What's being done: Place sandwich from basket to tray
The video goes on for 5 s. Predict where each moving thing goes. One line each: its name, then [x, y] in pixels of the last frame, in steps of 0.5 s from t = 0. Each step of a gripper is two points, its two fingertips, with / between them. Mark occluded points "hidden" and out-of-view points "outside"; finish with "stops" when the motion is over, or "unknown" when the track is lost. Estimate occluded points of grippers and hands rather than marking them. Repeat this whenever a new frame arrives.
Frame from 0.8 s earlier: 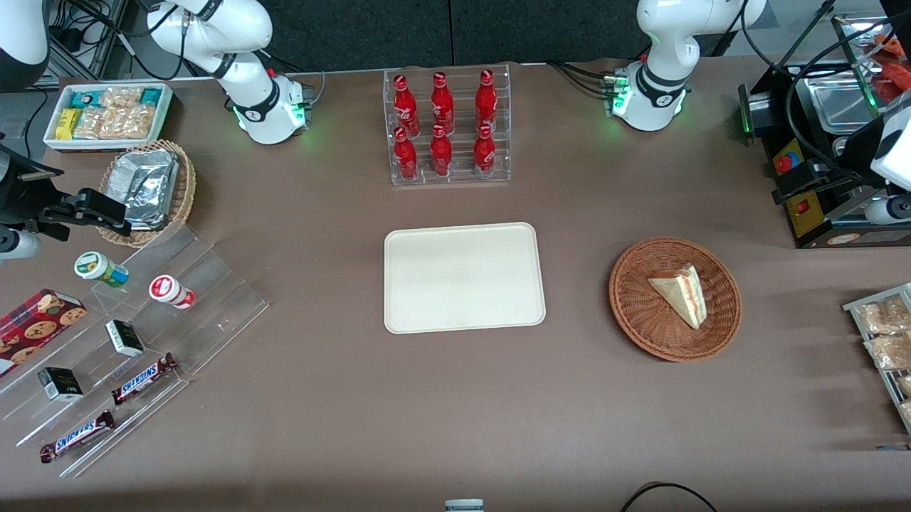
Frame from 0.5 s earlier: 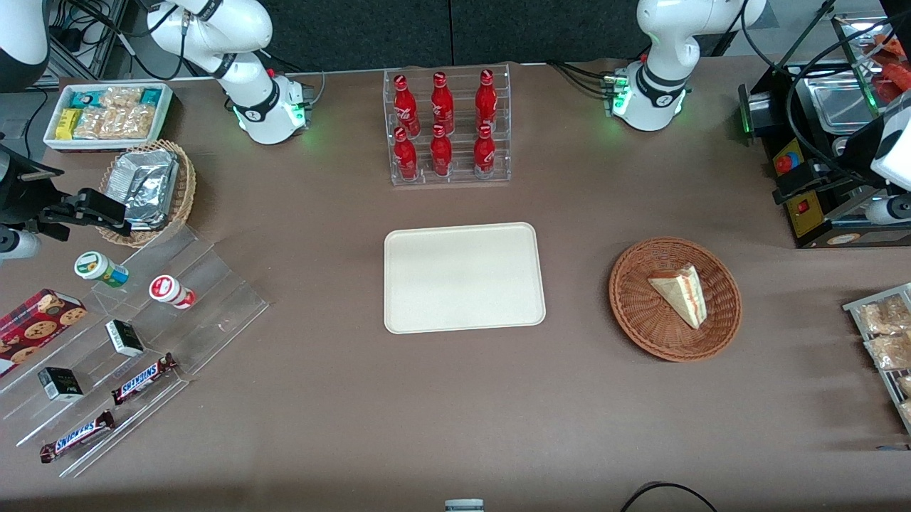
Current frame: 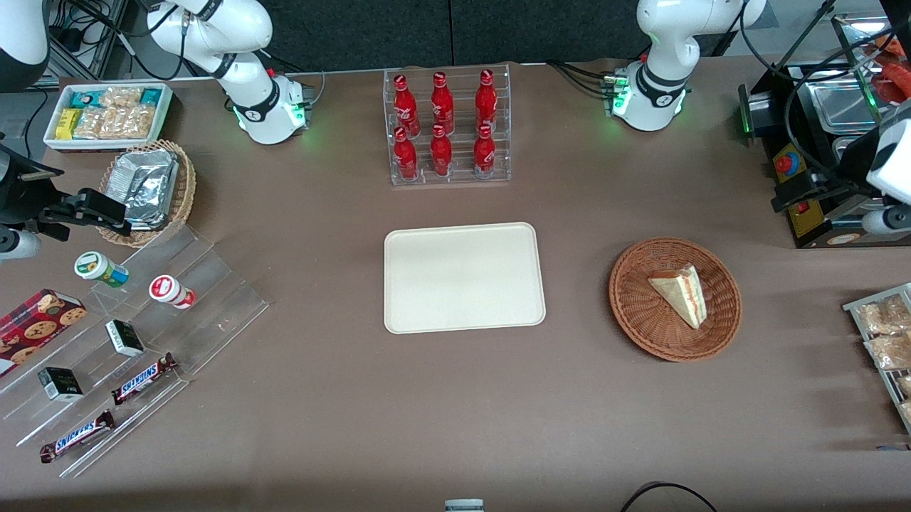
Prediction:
triangular sandwich: [682, 293] [682, 293] [682, 293] [682, 293] [682, 293] [682, 293] [683, 292] [688, 287] [660, 281] [593, 283] [520, 288]
gripper: [776, 206]/[831, 197] [751, 250]/[795, 234] [726, 276]/[758, 251] [696, 288]/[726, 264] [678, 293]/[707, 269] [672, 298]/[699, 276] [673, 290]/[686, 279] [688, 275]/[695, 270] [661, 268]/[667, 264] [583, 263]/[589, 260] [509, 269]/[515, 267]

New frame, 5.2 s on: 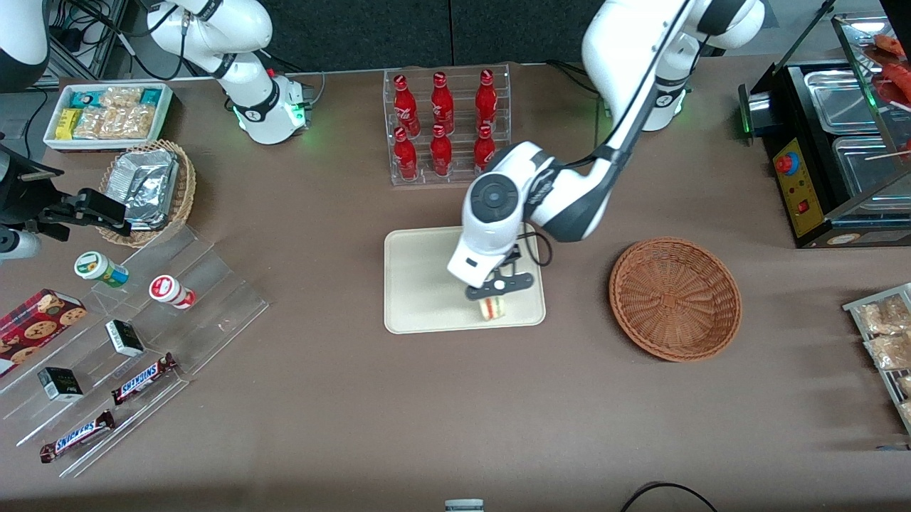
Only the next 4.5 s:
triangular sandwich: [490, 290] [461, 284] stops
gripper: [484, 272]/[490, 270] [458, 265]/[464, 265] [453, 264]/[458, 264] [453, 265]/[463, 265] [440, 264]/[475, 263] [437, 266]/[475, 263] [450, 267]/[491, 260] [525, 278]/[568, 267] [582, 265]/[627, 256] [664, 225]/[715, 222]

